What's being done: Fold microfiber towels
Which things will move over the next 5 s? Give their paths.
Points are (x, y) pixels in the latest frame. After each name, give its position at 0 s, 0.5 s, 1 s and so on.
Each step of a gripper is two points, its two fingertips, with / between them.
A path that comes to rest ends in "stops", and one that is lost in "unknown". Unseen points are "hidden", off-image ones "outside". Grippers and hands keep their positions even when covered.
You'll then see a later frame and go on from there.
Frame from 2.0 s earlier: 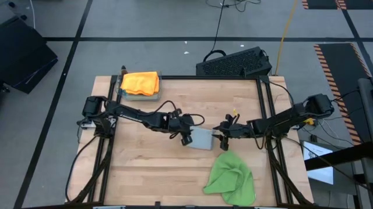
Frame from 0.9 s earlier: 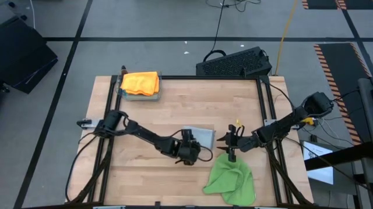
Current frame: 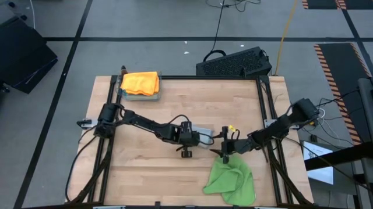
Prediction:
light blue microfiber towel: (196, 136) (198, 136) (197, 135) (197, 134) (192, 129) (173, 98) (144, 73) (145, 74) (144, 75) (147, 77) (148, 79)
robot's left gripper: (193, 139)/(194, 140) (195, 139)/(195, 140) (194, 132)/(195, 139) (195, 131)/(197, 141) (192, 129)/(192, 130) (173, 94)/(173, 94) (148, 68)/(148, 69) (148, 70)/(148, 71) (146, 65)/(146, 66) (147, 74)/(147, 75) (147, 79)/(147, 84)
robot's right gripper: (209, 149)/(209, 138) (204, 146)/(205, 137) (204, 138)/(204, 137) (202, 136)/(202, 135) (202, 137)/(202, 135) (210, 134)/(211, 128) (218, 133)/(219, 126) (217, 128)/(218, 121) (213, 115)/(216, 109) (199, 112)/(202, 107) (199, 107)/(202, 101)

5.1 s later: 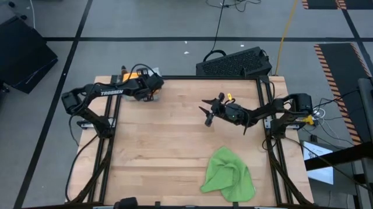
light blue microfiber towel: (149, 80) (149, 80) (148, 79) (148, 79) (147, 80) (146, 81) (145, 82) (143, 83) stops
robot's left gripper: (147, 78)/(148, 84) (142, 82)/(147, 88) (139, 83)/(146, 87) (135, 86)/(141, 90) (136, 79)/(136, 80) (134, 80)/(135, 85) (131, 88)/(135, 95) (130, 85)/(135, 90) (138, 86)/(140, 87) (140, 82)/(140, 82) (149, 81)/(149, 81)

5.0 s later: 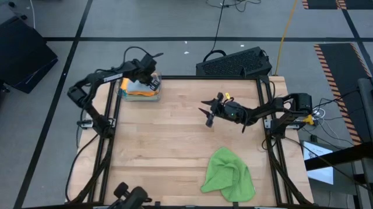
green microfiber towel: (229, 176) (229, 176) (229, 176) (229, 176) (229, 174) (229, 171) (228, 159) (225, 140) (222, 131) stops
robot's left gripper: (149, 81)/(149, 81) (150, 76)/(151, 77) (174, 109)/(174, 109) (192, 132)/(194, 137) (204, 140)/(206, 147) (212, 142)/(215, 149) (217, 138)/(220, 148) (203, 118)/(204, 123) (213, 122)/(214, 130) (218, 125)/(218, 133) (207, 113)/(207, 113)
robot's right gripper: (199, 107)/(201, 102) (201, 114)/(203, 108) (220, 148)/(219, 142) (234, 168)/(232, 162) (229, 170)/(227, 163) (225, 160)/(225, 160) (217, 133)/(217, 133) (229, 109)/(229, 109) (230, 113)/(230, 113) (233, 112)/(233, 112) (233, 112)/(233, 112)

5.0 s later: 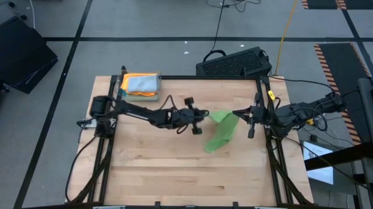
green microfiber towel: (223, 129) (213, 124) (202, 145) (203, 141) (203, 136) (203, 132) (203, 133) (203, 133) stops
robot's left gripper: (207, 113)/(207, 113) (194, 109)/(194, 109) (182, 118)/(182, 118) (186, 103)/(186, 103) (183, 110)/(183, 110) (182, 124)/(182, 124) (181, 131)/(181, 131) (175, 130)/(174, 137) (178, 123)/(177, 131) (179, 131)/(178, 137) (178, 131)/(178, 131)
robot's right gripper: (233, 112)/(233, 112) (229, 115)/(229, 115) (233, 126)/(233, 126) (221, 103)/(221, 103) (218, 118)/(218, 118) (218, 136)/(218, 136) (218, 143)/(218, 143) (219, 150)/(218, 146) (222, 147)/(222, 142) (222, 149)/(222, 149) (220, 149)/(220, 149)

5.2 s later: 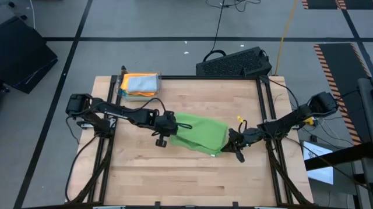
robot's left gripper: (174, 132)/(174, 132) (174, 132)/(174, 133) (174, 133)/(174, 133) (174, 136)/(174, 137) (169, 140)/(169, 142) (183, 117)/(184, 122) (184, 119)/(184, 123) (180, 117)/(181, 121) (182, 129)/(183, 134) (195, 149)/(196, 156) (209, 152)/(209, 158)
robot's right gripper: (220, 150)/(220, 150) (219, 148)/(219, 144) (216, 149)/(216, 149) (217, 155)/(217, 155) (219, 161)/(218, 159) (214, 142)/(214, 138) (210, 131)/(210, 129) (210, 132)/(210, 132) (207, 131)/(207, 129) (212, 144)/(212, 142) (224, 141)/(224, 138)

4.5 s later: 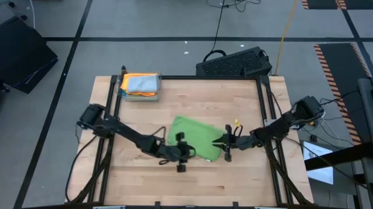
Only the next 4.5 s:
green microfiber towel: (196, 138) (195, 136) (194, 139) (192, 143) (190, 148) (189, 149) (188, 149) (186, 149) stops
robot's left gripper: (194, 149)/(194, 155) (210, 152)/(211, 158) (191, 169)/(191, 171) (188, 169)/(188, 176) (195, 173)/(194, 182) (192, 176)/(192, 177) (192, 175)/(192, 176) (188, 173)/(188, 173) (187, 168)/(187, 169) (186, 165)/(186, 165)
robot's right gripper: (212, 144)/(212, 142) (223, 141)/(223, 139) (226, 144)/(226, 142) (224, 156)/(224, 154) (221, 160)/(220, 158) (221, 161)/(220, 158) (218, 170)/(217, 162) (216, 171)/(214, 162) (211, 169)/(209, 162) (211, 169)/(208, 162)

